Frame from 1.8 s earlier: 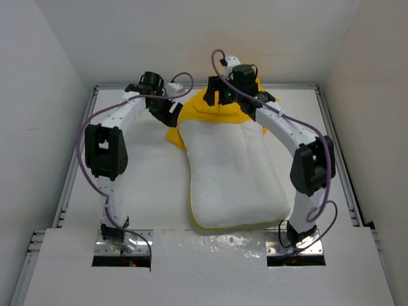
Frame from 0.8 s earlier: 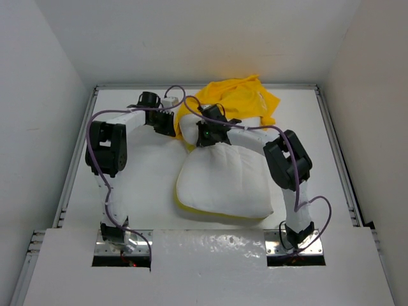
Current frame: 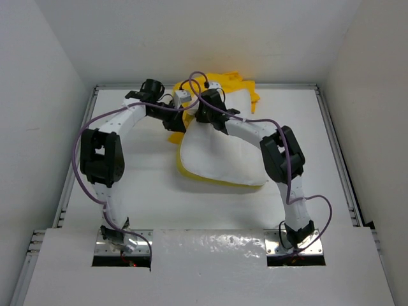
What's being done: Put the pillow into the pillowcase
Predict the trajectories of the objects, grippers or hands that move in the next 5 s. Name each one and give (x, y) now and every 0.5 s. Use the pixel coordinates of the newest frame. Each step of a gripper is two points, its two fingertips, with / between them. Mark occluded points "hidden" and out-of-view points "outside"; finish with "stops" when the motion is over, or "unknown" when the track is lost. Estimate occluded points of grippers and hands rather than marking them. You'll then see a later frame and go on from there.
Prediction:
white pillow: (222, 142) (221, 147) (220, 146) (216, 144) (214, 145) (198, 145) (212, 156) (196, 168) (195, 169) (194, 168) (191, 169)
yellow Pikachu pillowcase: (210, 99) (202, 102) (201, 101) (199, 99) (198, 99) (194, 98) (194, 108) (185, 113) stops
robot's left gripper: (187, 131)/(187, 132) (178, 114)/(183, 123) (204, 95)/(215, 108) (201, 88)/(206, 93) (209, 96)/(210, 97) (226, 97)/(226, 98) (212, 120)/(212, 122) (200, 105)/(208, 116) (207, 111)/(208, 112) (210, 107)/(211, 107) (211, 104)/(211, 105)
robot's right gripper: (198, 114)/(199, 114) (212, 107)/(214, 106) (236, 112)/(251, 116) (232, 122)/(238, 123) (232, 124)/(233, 124) (224, 116)/(224, 116) (226, 120)/(226, 120) (213, 136)/(213, 136) (213, 137)/(216, 137) (217, 104)/(228, 108) (219, 119)/(228, 122)

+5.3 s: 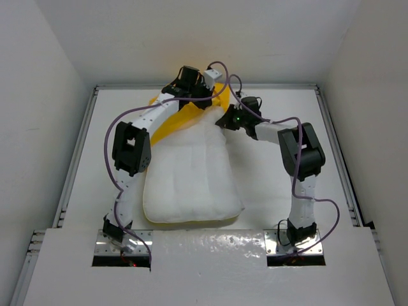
white pillow: (190, 170) (180, 176) (178, 179) (176, 182) (176, 182) (177, 182) (179, 173) (180, 163) stops
robot's left gripper: (212, 103)/(213, 104) (215, 110)/(215, 111) (207, 127)/(207, 128) (201, 130)/(201, 131) (201, 124)/(203, 139) (205, 154)/(207, 165) (203, 134)/(204, 135) (201, 129)/(202, 130) (197, 120)/(204, 133) (144, 102)/(160, 113) (125, 140)/(140, 147)
robot's right gripper: (216, 124)/(216, 124) (200, 116)/(201, 116) (204, 125)/(213, 125) (224, 123)/(228, 124) (216, 129)/(226, 133) (219, 137)/(220, 137) (224, 140)/(224, 140) (228, 153)/(228, 153) (233, 172)/(236, 171) (221, 145)/(232, 144) (218, 150)/(224, 150)

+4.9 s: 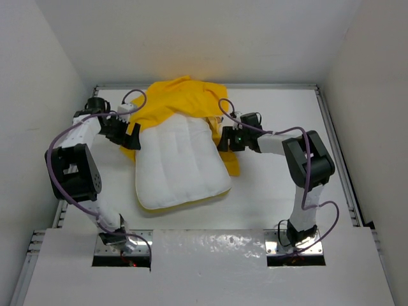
white pillow: (178, 160) (181, 165) (189, 178) (189, 178) (188, 177) (187, 168) (195, 150) (196, 151) (196, 151) (196, 150) (192, 137)
yellow Pikachu pillowcase: (178, 113) (180, 116) (185, 124) (185, 124) (185, 124) (186, 120) (181, 112) (178, 113) (179, 113) (180, 113) (183, 108)
robot's left gripper: (124, 140)/(140, 148) (132, 149)/(133, 149) (109, 148)/(124, 159) (182, 116)/(190, 134) (191, 131)/(192, 133) (200, 119)/(200, 120) (201, 125)/(201, 126) (172, 135)/(182, 148) (126, 130)/(138, 137) (129, 149)/(142, 157) (141, 155)/(142, 156)
robot's right gripper: (217, 149)/(226, 149) (222, 162)/(223, 162) (229, 162)/(239, 158) (221, 146)/(232, 144) (209, 160)/(221, 158) (204, 139)/(204, 139) (215, 110)/(215, 110) (213, 120)/(224, 124) (188, 139)/(200, 125) (167, 186)/(175, 166) (165, 155)/(165, 155)

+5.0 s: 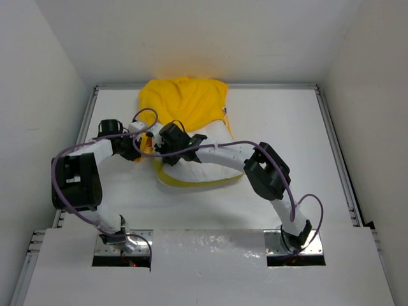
white pillow: (193, 138) (190, 123) (191, 124) (191, 124) (191, 124) (191, 124) (191, 125) (191, 126) (190, 123) (191, 120) (191, 119)
yellow Pikachu pillowcase: (182, 108) (186, 103) (185, 105) (184, 106) (184, 106) (185, 105) (186, 105) (188, 105) (189, 106) (192, 107) (193, 107)
robot's left gripper: (141, 155)/(142, 156) (147, 147)/(148, 148) (140, 154)/(140, 155) (116, 111)/(127, 126) (193, 99)/(204, 115) (200, 99)/(205, 105) (212, 96)/(212, 97) (215, 101)/(215, 102) (217, 109)/(218, 110) (212, 120)/(214, 128) (148, 89)/(159, 97)
robot's right gripper: (166, 159)/(166, 158) (153, 108)/(153, 108) (148, 122)/(159, 116) (180, 114)/(181, 113) (241, 117)/(246, 118) (234, 130)/(241, 132) (235, 133)/(246, 135) (215, 143)/(225, 143) (212, 125)/(212, 125) (215, 127)/(220, 128) (239, 124)/(240, 124)

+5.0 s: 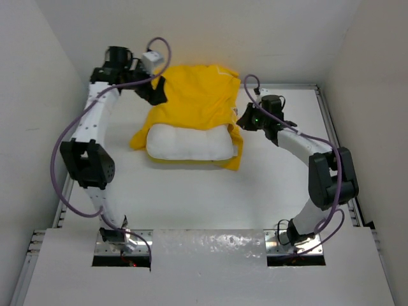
white pillow: (191, 119) (191, 119) (191, 120) (190, 120) (183, 121) (162, 134) (157, 136) (157, 136) (157, 136) (157, 136) (156, 131)
yellow Pikachu pillowcase: (193, 107) (193, 107) (193, 107) (188, 114) (174, 111) (166, 117) (160, 119) (159, 119) (158, 119) stops
robot's left gripper: (155, 88)/(169, 101) (131, 144)/(144, 150) (145, 145)/(145, 145) (136, 119)/(137, 119) (133, 105)/(133, 106) (129, 155)/(130, 155) (118, 160)/(118, 160) (113, 162)/(119, 163) (105, 136)/(120, 145) (174, 156)/(174, 177) (169, 166)/(169, 168)
robot's right gripper: (237, 123)/(237, 123) (235, 143)/(245, 145) (233, 153)/(233, 153) (232, 128)/(232, 128) (239, 113)/(240, 113) (189, 150)/(190, 149) (218, 151)/(222, 152) (189, 149)/(194, 150) (192, 132)/(192, 132) (206, 112)/(207, 112) (218, 128)/(221, 129)

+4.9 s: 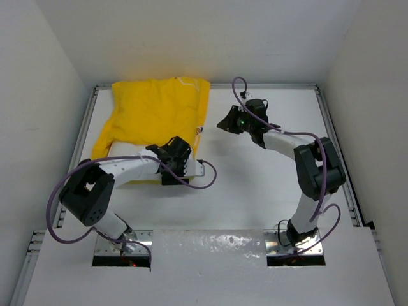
white pillow: (157, 136) (152, 114) (150, 111) (149, 110) (153, 117) (154, 119) (154, 119) (156, 111) (162, 81) (169, 57) (181, 52)
yellow Pikachu pillowcase: (158, 119) (151, 109) (149, 109) (148, 110) (152, 107) (154, 106) (154, 106) (156, 102) (164, 88) (173, 76) (182, 67)
robot's left gripper: (170, 163)/(170, 180) (164, 127)/(164, 130) (156, 114)/(157, 117) (156, 114)/(156, 117) (148, 107)/(161, 123) (105, 169)/(119, 173) (90, 153)/(108, 159) (116, 162)/(117, 162) (107, 112)/(108, 112) (75, 22)/(76, 22) outside
robot's right gripper: (218, 125)/(221, 126) (215, 136)/(220, 136) (184, 125)/(196, 126) (176, 130)/(178, 129) (191, 128)/(191, 128) (191, 129)/(191, 129) (192, 132)/(192, 132) (195, 135)/(195, 135) (196, 103)/(197, 103) (224, 26)/(224, 26) outside

